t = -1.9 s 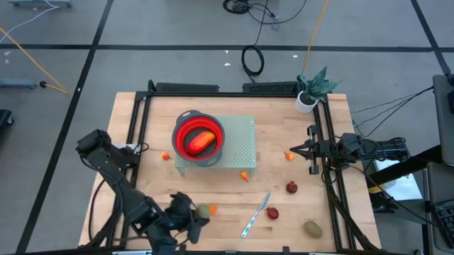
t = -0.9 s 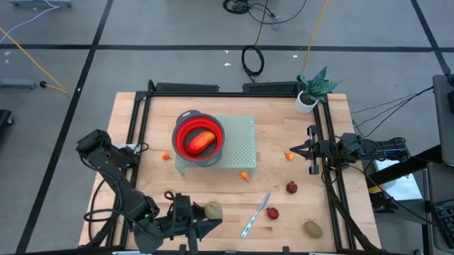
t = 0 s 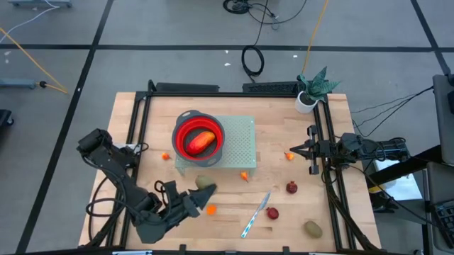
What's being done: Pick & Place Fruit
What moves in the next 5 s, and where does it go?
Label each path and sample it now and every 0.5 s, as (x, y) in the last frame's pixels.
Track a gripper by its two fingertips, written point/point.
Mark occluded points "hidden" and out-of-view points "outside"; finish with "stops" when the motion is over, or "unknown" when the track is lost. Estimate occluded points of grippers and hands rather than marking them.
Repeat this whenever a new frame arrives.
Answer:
brown kiwi: (205, 183) (210, 206) (214, 229) (213, 219) (211, 201) (212, 169) (211, 141) (202, 128) (195, 126) stops
robot's left gripper: (214, 184)/(216, 185) (226, 209)/(227, 220) (225, 231)/(220, 247) (227, 218)/(228, 230) (219, 203)/(223, 211) (214, 167)/(221, 175) (210, 139)/(217, 147) (198, 128)/(204, 136) (190, 126)/(196, 133) stops

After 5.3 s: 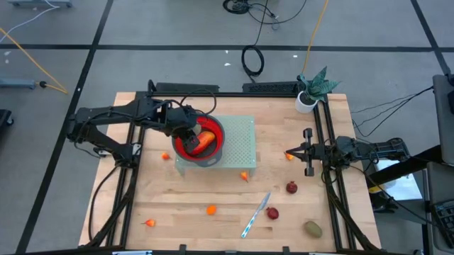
robot's left gripper: (189, 130)/(195, 137) (191, 132)/(196, 139) (190, 132)/(196, 140) (188, 130)/(196, 142) (183, 124)/(192, 136) (178, 149)/(188, 158) (172, 172)/(179, 177) (160, 192)/(166, 196) (156, 198)/(159, 200) (151, 193)/(151, 193) (151, 193)/(152, 193)

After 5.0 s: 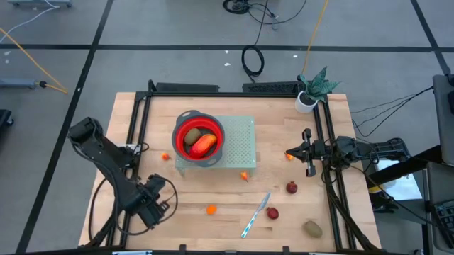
robot's left gripper: (151, 193)/(152, 193) (154, 178)/(155, 178) (158, 170)/(158, 170) (156, 154)/(156, 154) (153, 139)/(153, 139) (151, 126)/(152, 125) (152, 116)/(152, 116) (153, 114)/(154, 114) (154, 121)/(155, 121) (156, 137)/(158, 137) (158, 141)/(160, 141)

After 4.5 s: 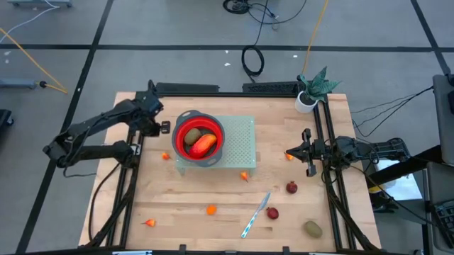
robot's left gripper: (156, 137)/(158, 137) (158, 141)/(160, 141) (154, 145)/(163, 145) (154, 150)/(163, 150) (156, 154)/(165, 154) (156, 157)/(165, 157) (155, 158)/(164, 159) (156, 157)/(164, 159) (158, 157)/(163, 157) (159, 156)/(163, 156) (161, 150)/(165, 150)

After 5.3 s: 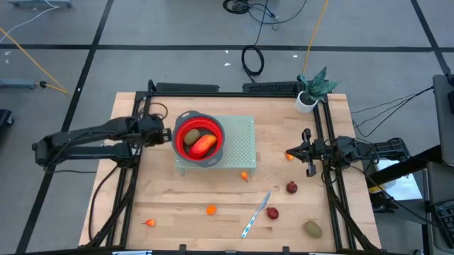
small orange pepper: hidden hidden (165, 96) (179, 101) (182, 121) (190, 128) (198, 135) (202, 133) (204, 130) hidden hidden
robot's left gripper: (160, 141)/(164, 141) (155, 114)/(159, 112) (162, 97)/(165, 96) (180, 102)/(181, 102) (182, 121)/(180, 125) (182, 128)/(179, 132) (200, 139)/(201, 142) (200, 131)/(202, 134) (203, 129)/(206, 133) (200, 129)/(204, 132) (198, 127)/(204, 131)

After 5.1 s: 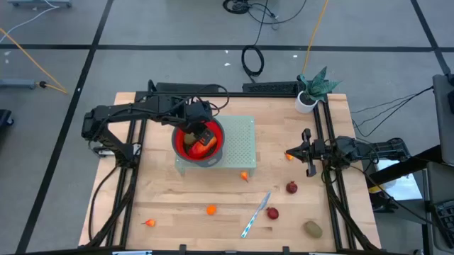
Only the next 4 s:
robot's left gripper: (198, 126)/(205, 132) (193, 136)/(199, 141) (177, 179)/(181, 181) (160, 202)/(162, 203) (152, 216)/(153, 217) (146, 219)/(146, 221) (145, 214)/(147, 225) stops

